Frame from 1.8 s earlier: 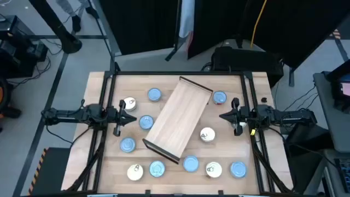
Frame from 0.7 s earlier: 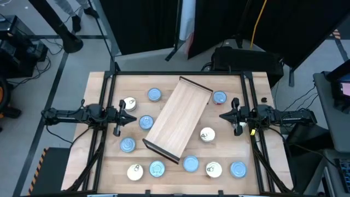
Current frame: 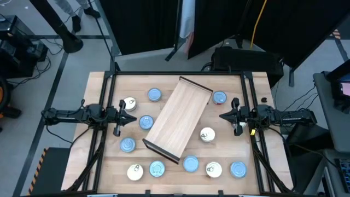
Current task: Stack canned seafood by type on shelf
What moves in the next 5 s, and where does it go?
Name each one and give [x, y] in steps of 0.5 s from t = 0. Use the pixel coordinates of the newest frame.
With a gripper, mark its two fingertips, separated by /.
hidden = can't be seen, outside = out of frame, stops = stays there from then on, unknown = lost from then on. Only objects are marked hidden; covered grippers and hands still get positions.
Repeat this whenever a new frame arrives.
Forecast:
robot's right gripper: [219, 116]/[219, 116] [219, 116]/[219, 116] [219, 116]/[219, 116] [219, 116]/[219, 116] [219, 116]/[219, 116] [219, 116]/[219, 116] [219, 116]/[219, 116] [219, 116]/[219, 116] [219, 115]/[219, 115] [229, 103]/[229, 103] [233, 76]/[233, 76]

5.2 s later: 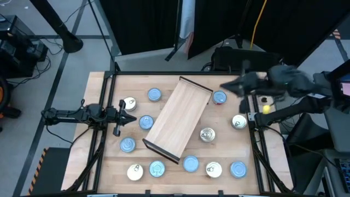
robot's left gripper: [136, 119]/[136, 120] [136, 116]/[136, 117] [116, 93]/[115, 94] [147, 111]/[147, 113] [152, 121]/[152, 122] [152, 114]/[152, 115] [148, 108]/[148, 109] [143, 111]/[143, 112] stops
robot's right gripper: [219, 87]/[219, 87] [212, 107]/[212, 107] [210, 114]/[210, 114] [212, 116]/[212, 116] [213, 117]/[213, 117] [222, 109]/[222, 109] [230, 124]/[230, 124] [235, 129]/[235, 129] [242, 128]/[242, 128] stops

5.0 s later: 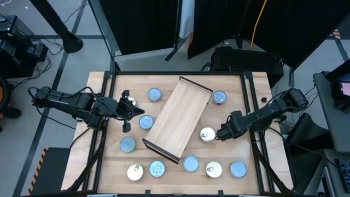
silver-lidded can with colorful label: hidden hidden hidden hidden [241, 136] hidden hidden hidden hidden hidden [220, 129]
robot's right gripper: [240, 127]/[240, 127] [239, 127]/[239, 127] [236, 129]/[236, 129] [233, 128]/[233, 128] [234, 129]/[236, 129] [236, 145]/[249, 144] [236, 139]/[250, 137] [232, 138]/[246, 136] [233, 138]/[240, 137] [231, 138]/[237, 137] [219, 133]/[225, 130]

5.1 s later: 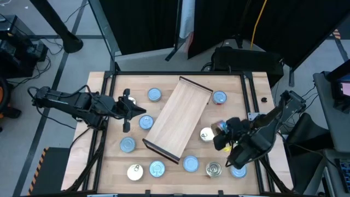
silver-lidded can with colorful label: [220, 129] [224, 95] [214, 99] [199, 95] [199, 86] [191, 99] stops
robot's right gripper: [217, 128]/[222, 124] [221, 93]/[227, 89] [212, 93]/[218, 90] [197, 90]/[203, 89] [186, 80]/[189, 76] [187, 97]/[190, 93] [188, 91]/[190, 91] [189, 90]/[192, 90] [187, 90]/[191, 90] [188, 91]/[193, 91] [187, 91]/[196, 89]

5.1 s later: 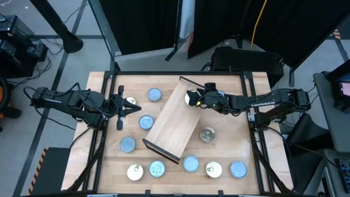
robot's left gripper: [142, 108]/[142, 109] [142, 108]/[142, 109] [141, 109]/[141, 110] [141, 109]/[141, 110] [141, 109]/[141, 110] [141, 109]/[141, 110] [141, 108]/[141, 109] [141, 108]/[141, 109] [142, 109]/[142, 110] [147, 114]/[148, 115] [147, 119]/[147, 120]
robot's right gripper: [187, 91]/[196, 89] [187, 91]/[197, 86] [185, 113]/[192, 103] [187, 111]/[188, 110] [188, 107]/[188, 107] [196, 110]/[196, 110] [194, 106]/[195, 106] [194, 111]/[194, 111] [211, 141]/[211, 141] stops

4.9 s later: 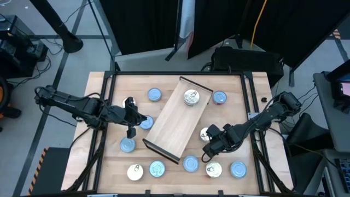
robot's left gripper: [147, 118]/[147, 119] [147, 118]/[147, 120] [146, 118]/[146, 120] [146, 118]/[146, 120] [146, 118]/[146, 120] [145, 112]/[146, 113] [136, 104]/[137, 105] [135, 100]/[136, 101] [134, 94]/[135, 95] [134, 97]/[134, 98] [127, 94]/[128, 94]
robot's right gripper: [213, 141]/[213, 141] [213, 140]/[213, 140] [213, 140]/[213, 140] [214, 143]/[214, 143] [218, 147]/[218, 147] [210, 137]/[209, 128] [214, 141]/[208, 129] [215, 140]/[208, 130] [214, 139]/[209, 131] [213, 140]/[210, 133] [213, 151]/[210, 143]

